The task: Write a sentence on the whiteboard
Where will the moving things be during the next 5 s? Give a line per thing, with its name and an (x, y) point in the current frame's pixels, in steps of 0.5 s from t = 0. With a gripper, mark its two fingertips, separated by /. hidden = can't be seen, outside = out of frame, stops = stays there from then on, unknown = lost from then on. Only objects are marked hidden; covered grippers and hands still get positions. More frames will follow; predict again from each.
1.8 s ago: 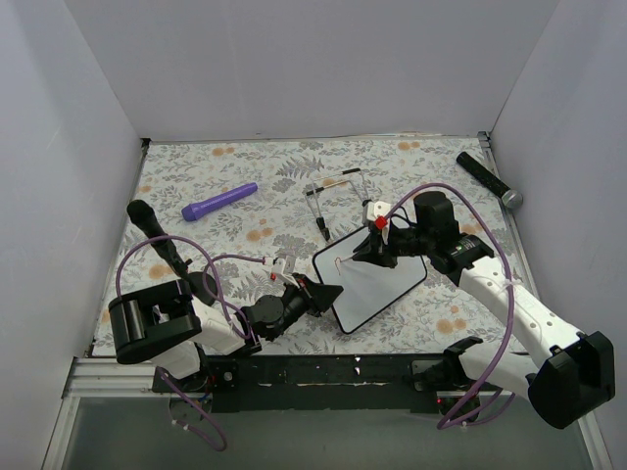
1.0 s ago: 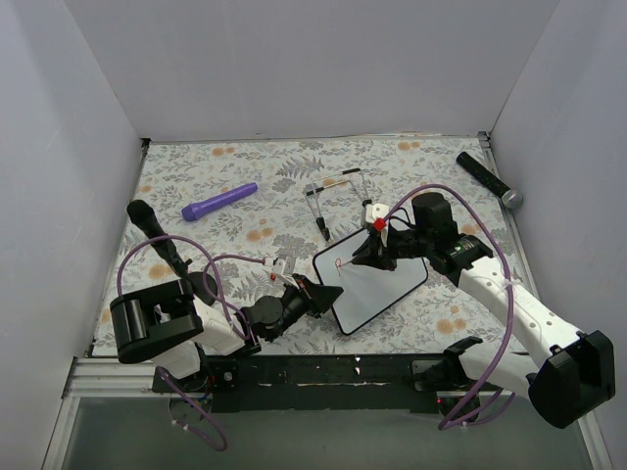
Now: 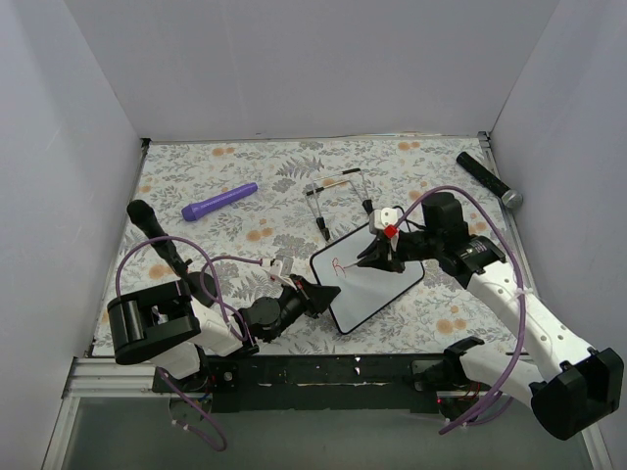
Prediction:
white marker with red ink: (364, 260) (367, 256) (367, 258) (367, 253) (367, 252) (366, 256) (367, 255) (369, 253) (371, 264) (374, 257) (377, 250)
robot's right gripper: (357, 261)/(357, 258) (361, 257)/(361, 254) (361, 260)/(361, 257) (360, 256)/(361, 253) (359, 252)/(360, 249) (358, 260)/(359, 257) (359, 256)/(359, 254) (362, 252)/(363, 249) (361, 269)/(361, 267) (365, 257)/(366, 255) (369, 251)/(369, 248)

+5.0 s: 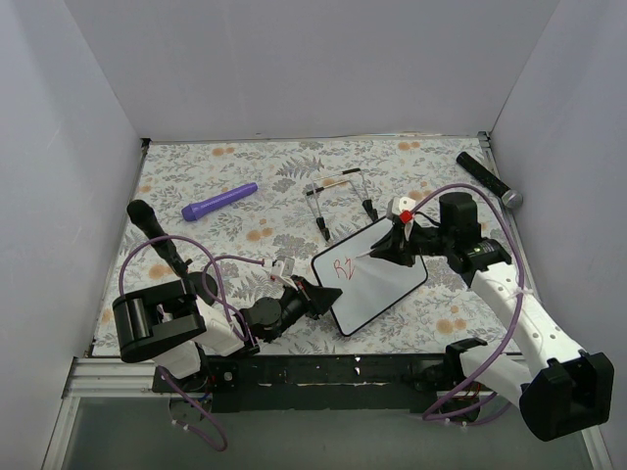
robot's right gripper: (369, 251)/(370, 248) (372, 254)/(372, 251) (375, 253)/(375, 250) (375, 249)/(376, 247) (372, 251)/(372, 249) (373, 255)/(373, 253) (375, 258)/(376, 256) (371, 266)/(372, 264) (378, 258)/(378, 256) stops

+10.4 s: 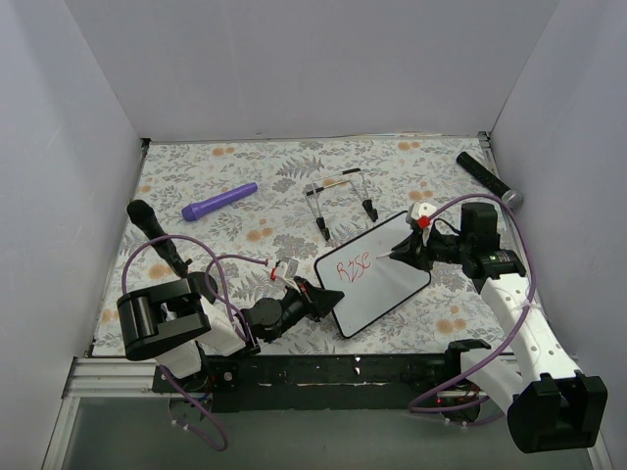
white marker with red ink: (397, 252) (397, 253) (396, 254) (395, 256) (395, 257) (399, 248) (406, 242) (409, 239) (412, 239) stops
robot's right gripper: (390, 252)/(391, 250) (390, 253)/(391, 251) (388, 254)/(389, 251) (387, 255)/(388, 253) (387, 258)/(388, 256) (392, 249)/(393, 246) (398, 243)/(400, 240) (401, 240)/(402, 237) (405, 239)/(406, 237) (407, 244)/(408, 242) (406, 245)/(407, 243)

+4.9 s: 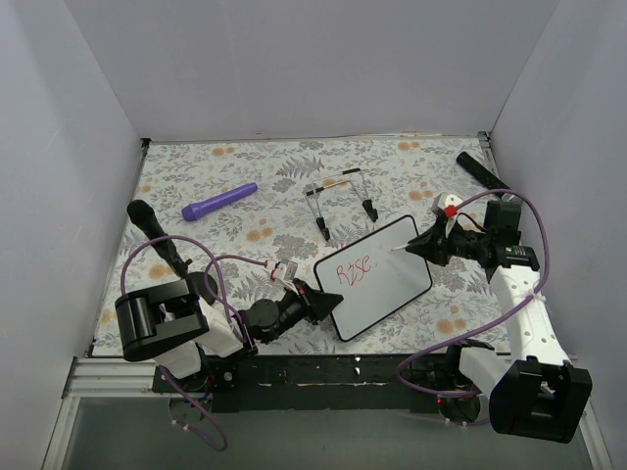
white marker with red ink: (413, 245) (408, 242) (403, 241) (401, 247) (401, 251) (405, 245) (409, 242) (407, 243) (407, 241) (409, 241) (407, 246)
robot's right gripper: (406, 245)/(407, 243) (399, 243)/(400, 240) (395, 240)/(396, 238) (392, 245)/(393, 243) (392, 252)/(393, 250) (397, 247)/(399, 245) (403, 241)/(404, 239) (399, 243)/(401, 241) (400, 238)/(401, 236) (402, 240)/(404, 238) (399, 246)/(400, 244)

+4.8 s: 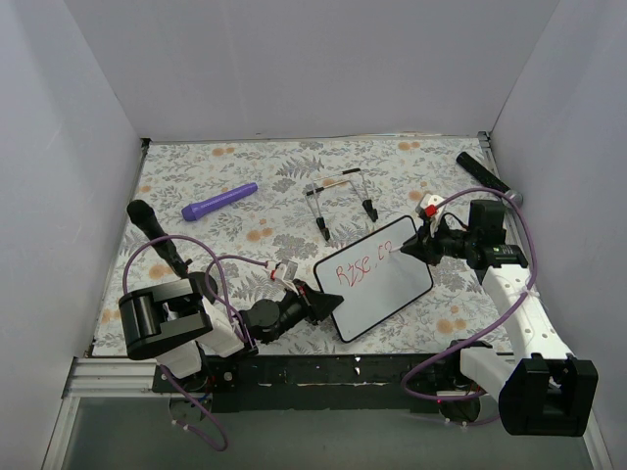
white marker with red ink: (409, 247) (408, 243) (414, 236) (414, 237) (414, 244) (414, 237) (416, 235) (420, 234) (423, 233) (428, 232) (429, 232)
robot's right gripper: (401, 246)/(402, 244) (399, 242)/(400, 240) (408, 234)/(410, 232) (406, 235)/(408, 233) (407, 244)/(408, 242) (407, 236)/(408, 234) (409, 233)/(410, 231) (411, 241)/(412, 239) (414, 235)/(415, 233) (422, 232)/(424, 230) (424, 231)/(425, 229)

